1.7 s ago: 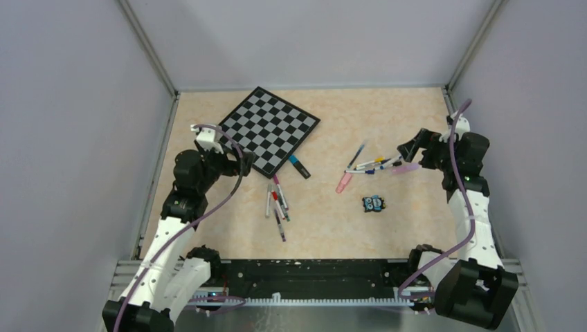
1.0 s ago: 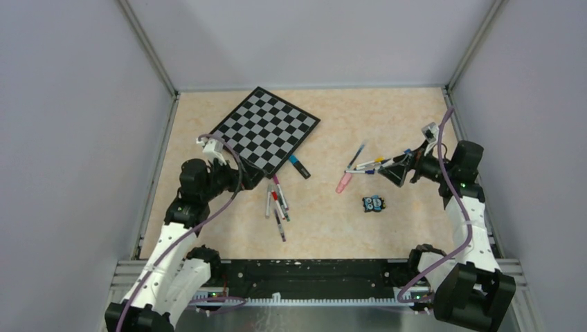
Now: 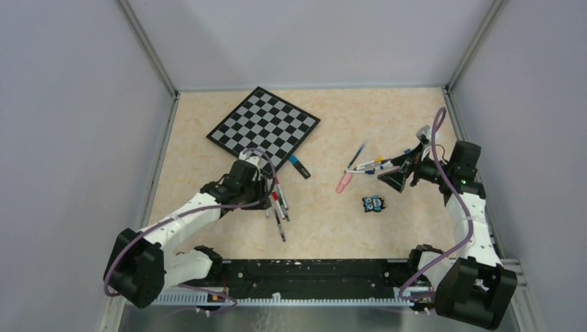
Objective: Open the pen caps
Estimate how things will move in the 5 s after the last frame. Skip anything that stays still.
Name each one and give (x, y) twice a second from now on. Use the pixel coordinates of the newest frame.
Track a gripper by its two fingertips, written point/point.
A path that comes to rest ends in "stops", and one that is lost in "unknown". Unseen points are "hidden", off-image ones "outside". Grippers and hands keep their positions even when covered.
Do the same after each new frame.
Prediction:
white marker with grey cap: (268, 200) (268, 200) (268, 200) (266, 199) (267, 196) (281, 188) (311, 183) (330, 178) (333, 178) (332, 185) (332, 193)
small grey pen cap: hidden hidden hidden hidden hidden hidden (310, 169) (327, 165) (329, 165) (327, 172) (325, 179)
robot's left gripper: (260, 205)/(270, 204) (265, 205)/(270, 205) (265, 203)/(270, 204) (267, 202)/(268, 202) (265, 202)/(265, 202) (284, 189)/(284, 189) (318, 183)/(318, 183) (333, 180)/(333, 180) (335, 180)/(336, 180) (315, 176)/(332, 183) (319, 178)/(330, 184)
robot's right gripper: (379, 175)/(391, 160) (379, 174)/(391, 160) (379, 175)/(391, 161) (379, 176)/(391, 162) (376, 178)/(388, 163) (359, 186)/(365, 172) (341, 193)/(344, 182) (333, 196)/(335, 187) (332, 189)/(332, 189) (332, 195)/(332, 195) (333, 205)/(333, 204)

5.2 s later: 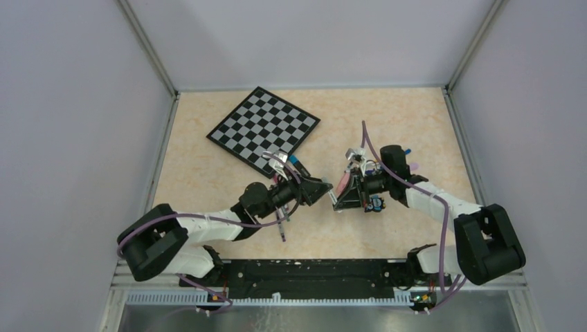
white marker with grey cap: (332, 195) (331, 195) (330, 195) (321, 186) (315, 181) (319, 208) (334, 207) (350, 202) (366, 196) stops
small grey pen cap: (325, 182) (325, 182) (324, 183) (314, 174) (308, 170) (267, 129) hidden hidden hidden hidden hidden
blue and black owl figure: (373, 204) (373, 204) (373, 204) (373, 204) (373, 204) (373, 204) (373, 204) (381, 201) (390, 199) (395, 197) (397, 196)
robot's left gripper: (324, 181)/(332, 185) (330, 182)/(333, 184) (330, 181)/(330, 181) (316, 168)/(316, 168) (311, 164)/(311, 164) (266, 124)/(266, 124) (293, 173)/(293, 173) (312, 212)/(312, 212) (310, 217)/(310, 217) (308, 216)/(308, 216) (305, 215)/(306, 215)
robot's right gripper: (333, 206)/(333, 206) (332, 206)/(332, 206) (332, 206)/(331, 206) (322, 195)/(322, 195) (318, 193)/(318, 193) (322, 218)/(322, 218) (341, 213)/(341, 212) (352, 208)/(352, 207) (368, 204)/(368, 204) (378, 200)/(379, 199) (371, 203)/(374, 201)

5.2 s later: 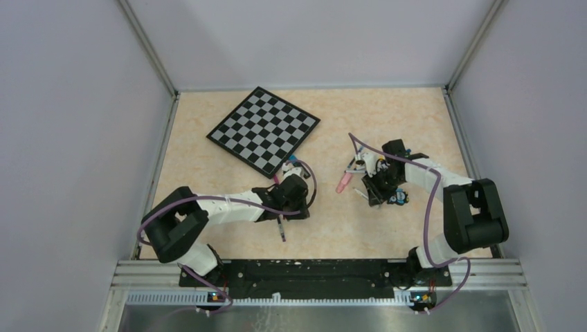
lilac highlighter: hidden hidden hidden hidden hidden (405, 169) (405, 169) (405, 169) (403, 167) (390, 154) (379, 156)
lilac highlighter cap: hidden hidden hidden hidden hidden (396, 172) (396, 172) (396, 172) (395, 170) (394, 162) (382, 166)
robot's left gripper: (305, 215)/(308, 215) (303, 214)/(308, 214) (298, 199)/(310, 200) (280, 199)/(298, 203) (280, 200)/(298, 204) (283, 202)/(301, 207) (284, 202)/(301, 207) (284, 202)/(302, 207) (288, 204)/(304, 209) (300, 207)/(315, 215) (328, 192)/(341, 195)
robot's right gripper: (370, 204)/(374, 201) (368, 206)/(374, 200) (367, 202)/(376, 194) (381, 177)/(391, 165) (400, 179)/(397, 161) (402, 176)/(399, 165) (399, 177)/(397, 168) (400, 174)/(399, 170) (399, 172)/(399, 168) (385, 149)/(388, 146) (366, 163)/(368, 164)

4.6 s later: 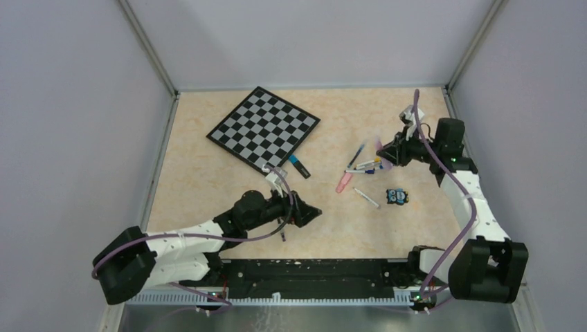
lilac highlighter: (382, 154) (378, 157) (373, 160) (365, 165) (346, 182) (341, 201) (344, 208) (348, 210) (349, 211) (349, 211) (351, 206)
lilac highlighter cap: (386, 164) (381, 167) (376, 170) (367, 175) (342, 191) (334, 208) (336, 214) (339, 217) (340, 217) (340, 217) hidden
robot's left gripper: (307, 203)/(321, 211) (334, 189)/(348, 192) (356, 179)/(367, 180) (371, 178)/(372, 178) (350, 193)/(352, 194) (335, 217)/(336, 219) (341, 222)/(342, 225) stops
robot's right gripper: (378, 151)/(381, 149) (366, 162)/(367, 163) (365, 161)/(366, 162) (364, 161)/(365, 162) (359, 174)/(365, 167) (356, 210)/(353, 188) (348, 219)/(343, 205) (346, 216)/(343, 206) (346, 215)/(343, 208) (345, 214)/(344, 209) (348, 208)/(347, 206)

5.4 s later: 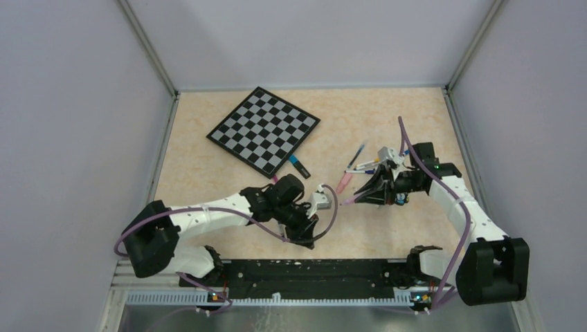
lilac highlighter: (353, 200) (360, 185) (360, 179) (360, 178) (360, 178) (364, 178) (371, 180) (372, 183) (371, 184) (370, 186) (365, 192)
robot's left gripper: (312, 244)/(313, 247) (312, 218)/(314, 220) (321, 212)/(324, 213) (317, 212)/(321, 213) (314, 212)/(319, 213) (314, 209)/(320, 211) (306, 195)/(315, 198) (290, 194)/(306, 199) stops
robot's right gripper: (354, 198)/(354, 195) (358, 182)/(359, 180) (360, 178)/(361, 176) (360, 177)/(361, 175) (361, 176)/(361, 175) (362, 178)/(363, 176) (372, 178)/(373, 177) stops

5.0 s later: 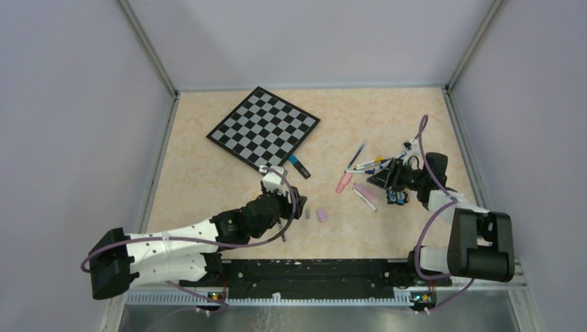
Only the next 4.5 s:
white marker with blue cap: (395, 159) (395, 159) (395, 159) (395, 159) (395, 159) (396, 159) (397, 158) (395, 154) (385, 173) (376, 175)
robot's left gripper: (289, 192)/(305, 197) (282, 193)/(304, 200) (280, 193)/(302, 200) (280, 193)/(301, 200) (280, 194)/(302, 201) (281, 196)/(303, 203) (282, 197)/(304, 204) (285, 197)/(306, 205) (299, 195)/(316, 207) (332, 188)/(349, 198)
robot's right gripper: (368, 178)/(375, 179) (373, 166)/(384, 159) (394, 177)/(398, 159) (394, 172)/(390, 156) (390, 170)/(387, 159) (390, 166)/(388, 161) (388, 163)/(387, 160) (388, 156)/(387, 153) (372, 171)/(373, 168) (368, 163)/(369, 163)

